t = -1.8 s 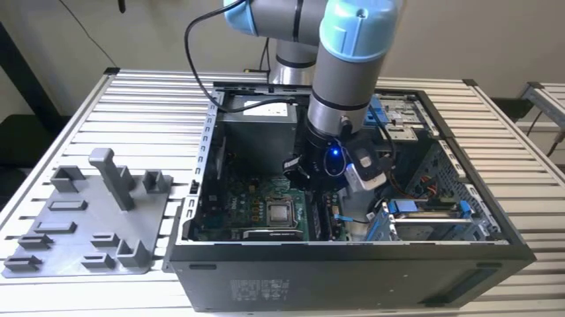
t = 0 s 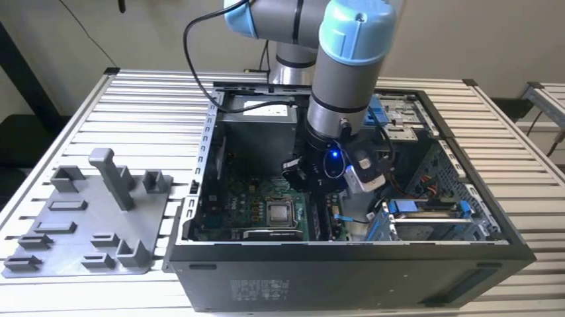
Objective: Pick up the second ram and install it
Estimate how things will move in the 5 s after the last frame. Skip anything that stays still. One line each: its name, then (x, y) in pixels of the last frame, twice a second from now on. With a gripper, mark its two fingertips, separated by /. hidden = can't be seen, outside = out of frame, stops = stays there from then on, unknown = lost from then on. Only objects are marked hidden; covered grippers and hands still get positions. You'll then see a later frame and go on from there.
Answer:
gripper: (318, 201)/(311, 201) (321, 197)/(311, 197) (322, 190)/(312, 190) (323, 189)/(312, 189) (318, 189)/(317, 189) stops

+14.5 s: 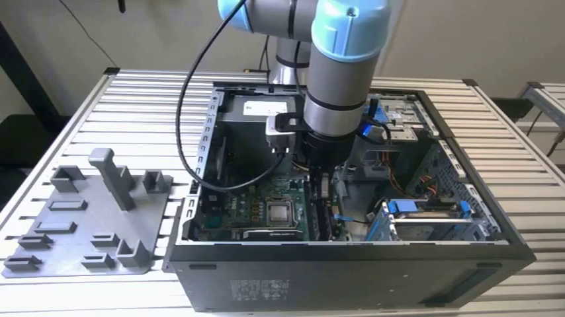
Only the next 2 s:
gripper: (315, 198)/(315, 199) (314, 201)/(315, 201) (315, 198)/(315, 198) (317, 191)/(317, 192) (318, 186)/(318, 186)

